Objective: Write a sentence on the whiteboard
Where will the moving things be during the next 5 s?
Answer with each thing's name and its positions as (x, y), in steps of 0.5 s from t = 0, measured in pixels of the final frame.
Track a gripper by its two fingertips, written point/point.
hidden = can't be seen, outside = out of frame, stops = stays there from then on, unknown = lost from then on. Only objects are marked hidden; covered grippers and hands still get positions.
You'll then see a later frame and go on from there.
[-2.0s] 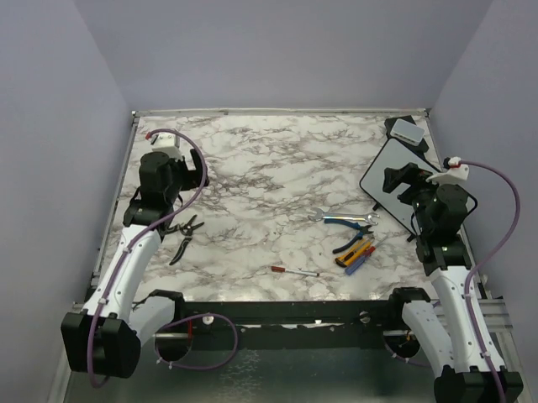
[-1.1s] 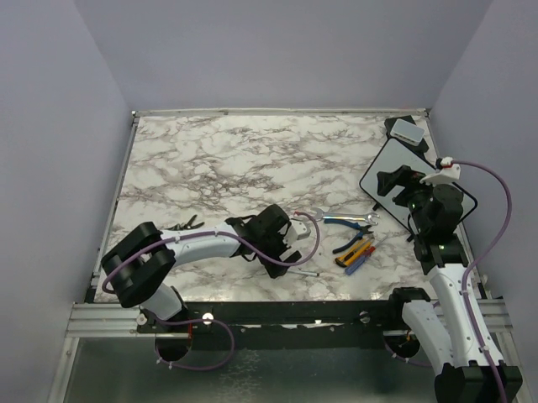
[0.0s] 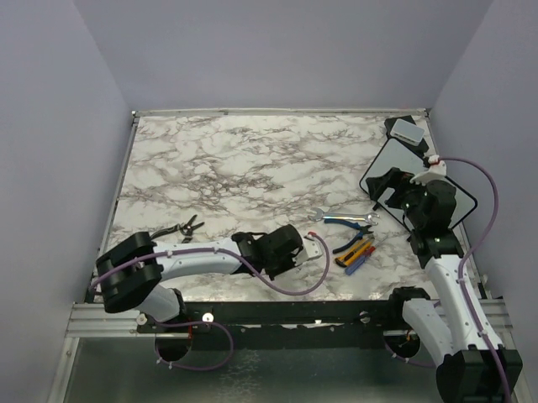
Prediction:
white marker: hidden (300, 236) hidden hidden hidden (298, 238) (301, 216) (302, 217) stops
red marker cap: hidden hidden hidden hidden hidden (280, 246) (281, 216) (282, 219) (283, 217) (284, 221) (284, 222)
robot's left gripper: (283, 267)/(283, 267) (285, 245)/(285, 245) (286, 247)/(286, 247) (285, 248)/(285, 248) (283, 249)/(283, 249) (274, 231)/(284, 252) (268, 190)/(284, 206) (276, 205)/(283, 218) (284, 220)/(286, 225) (286, 224)/(287, 226) (287, 225)/(287, 226)
robot's right gripper: (368, 179)/(392, 183) (322, 215)/(330, 212) (298, 240)/(301, 235) (294, 244)/(296, 241) (293, 245)/(294, 243) (293, 241)/(293, 240) (301, 214)/(301, 213) (306, 216)/(306, 215) stops

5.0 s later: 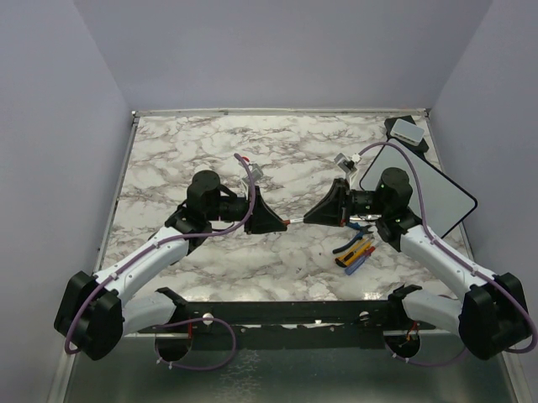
white marker: (304, 219) (306, 219) (317, 213) (329, 202) (347, 188) (362, 185) (377, 181) (388, 173) (393, 167) stops
red marker cap: (284, 222) (285, 222) (277, 222) (272, 222) hidden hidden (285, 264) stops
robot's left gripper: (287, 225)/(287, 226) (287, 224)/(288, 225) (280, 223)/(280, 225) (273, 222)/(274, 223) (283, 255)/(284, 256) (282, 260)/(285, 262) (276, 240)/(297, 256) (242, 179)/(267, 186) (237, 188)/(262, 195) stops
robot's right gripper: (304, 218)/(304, 217) (307, 217)/(307, 216) (321, 212)/(321, 211) (332, 200)/(333, 199) (351, 190)/(352, 190) (364, 190)/(365, 190) (385, 182)/(387, 182) (385, 172)/(387, 173) (394, 164)/(395, 165) stops

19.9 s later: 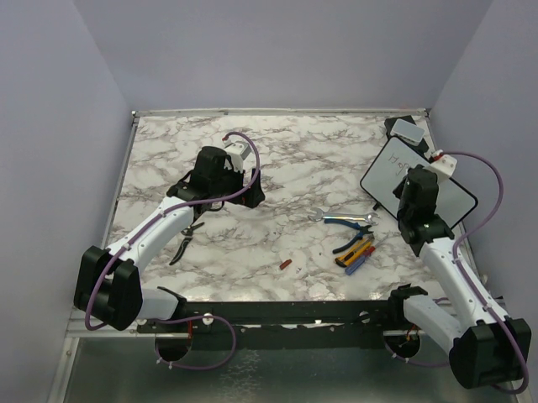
white marker: (409, 180) (404, 176) (408, 178) (408, 183) (409, 183) (411, 186) (411, 184) (408, 184) (406, 187) (408, 191) hidden
robot's right gripper: (409, 178)/(411, 178) (406, 175)/(407, 176) (408, 175)/(409, 176) (408, 182)/(410, 182) (409, 183)/(411, 184) (413, 184)/(414, 185) (411, 182)/(412, 182) (408, 182)/(409, 182) (405, 187)/(407, 188) (408, 190)/(410, 191) (416, 190)/(417, 191)

